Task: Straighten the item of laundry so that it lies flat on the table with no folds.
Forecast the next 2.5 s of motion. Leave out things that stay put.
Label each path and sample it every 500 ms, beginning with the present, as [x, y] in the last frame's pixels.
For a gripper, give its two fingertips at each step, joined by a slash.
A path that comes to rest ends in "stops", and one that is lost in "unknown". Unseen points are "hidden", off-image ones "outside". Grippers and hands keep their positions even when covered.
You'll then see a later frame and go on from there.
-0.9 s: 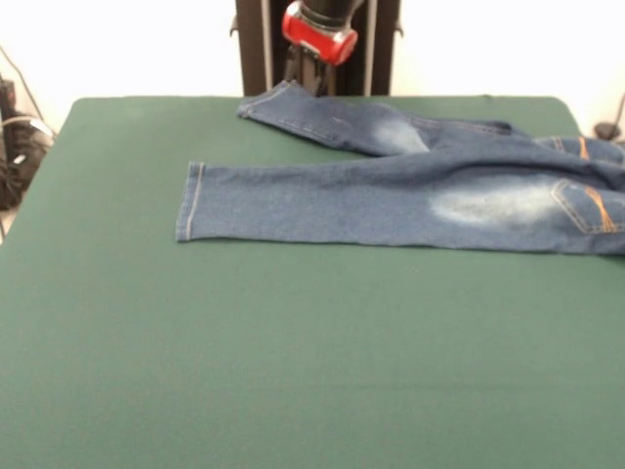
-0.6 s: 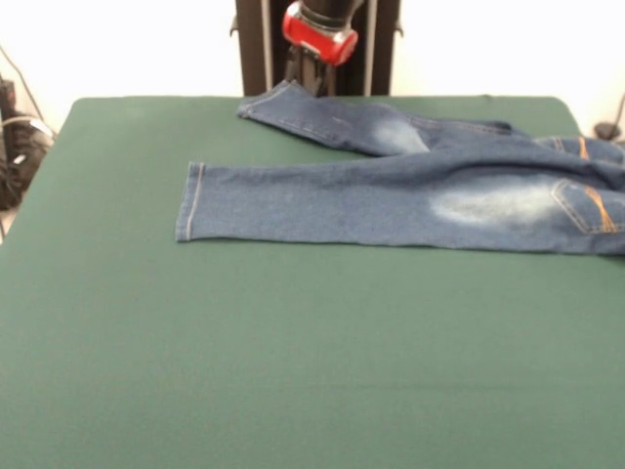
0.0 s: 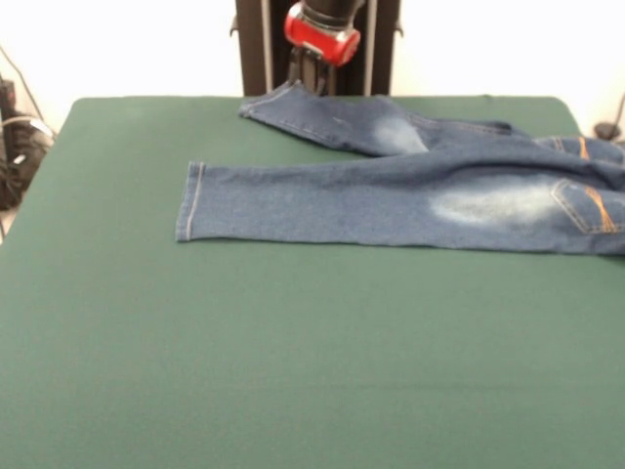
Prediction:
gripper: [317, 96]/[296, 84] [328, 110]/[306, 99] [328, 124]/[305, 113] [297, 116]/[275, 102] [254, 104]/[233, 86] [260, 111]/[238, 95]

